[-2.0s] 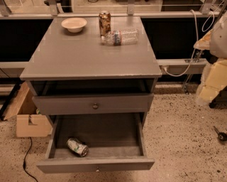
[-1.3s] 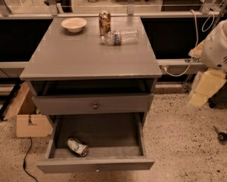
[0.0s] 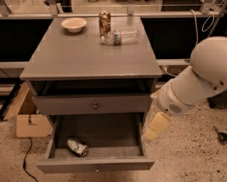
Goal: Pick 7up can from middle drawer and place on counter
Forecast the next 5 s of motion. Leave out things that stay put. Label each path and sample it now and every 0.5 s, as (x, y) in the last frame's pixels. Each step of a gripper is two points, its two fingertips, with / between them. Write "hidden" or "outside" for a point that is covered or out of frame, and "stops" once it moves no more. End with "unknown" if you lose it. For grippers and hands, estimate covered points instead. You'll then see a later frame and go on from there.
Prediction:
robot gripper with yellow fingers: (145, 139)/(151, 96) (133, 151)/(140, 110) (113, 158)/(124, 124) (105, 157)/(117, 125) (104, 157)/(116, 126) (97, 153)/(108, 128) (90, 152)/(101, 129) (82, 151)/(94, 131) (77, 150)/(90, 131) (75, 149)/(87, 131) (71, 151)/(84, 133)

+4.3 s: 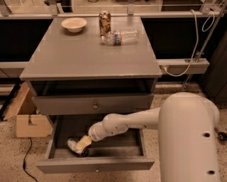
green and silver 7up can: (77, 147) (77, 147) (77, 147) (77, 147) (76, 148) (75, 149) (74, 149) (76, 146) (81, 142) (84, 139) (87, 139)
robot gripper with yellow fingers: (76, 149)/(88, 131) (72, 151)/(85, 133) (68, 153)/(82, 135) (66, 154)/(79, 137) (66, 153)/(77, 139) (66, 153)/(74, 141) (66, 152)/(74, 141) (68, 149)/(75, 138) (72, 145)/(77, 134) (77, 142)/(81, 130) (78, 141)/(82, 129)

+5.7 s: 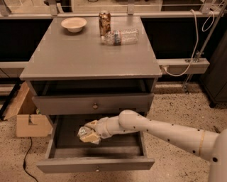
green and silver 7up can: (89, 135) (97, 130) (101, 120) (102, 107) (103, 95) (102, 90) (102, 76) (102, 56) (99, 47) (97, 49) (96, 52)
robot gripper with yellow fingers: (81, 139)/(85, 125) (88, 134)/(92, 119) (91, 125)/(95, 108) (91, 114)/(95, 95) (92, 102)/(95, 82) (92, 98)/(95, 77) (91, 84)/(93, 64) (91, 63)/(93, 45) (88, 52)/(91, 36) (86, 53)/(90, 39) (86, 54)/(90, 42)

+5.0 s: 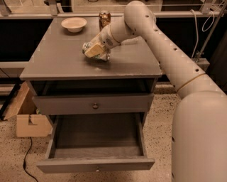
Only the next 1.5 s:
robot gripper with yellow fingers: (86, 54)/(90, 42) (86, 55)/(91, 42) (89, 56)/(96, 38) (92, 57)/(101, 35)

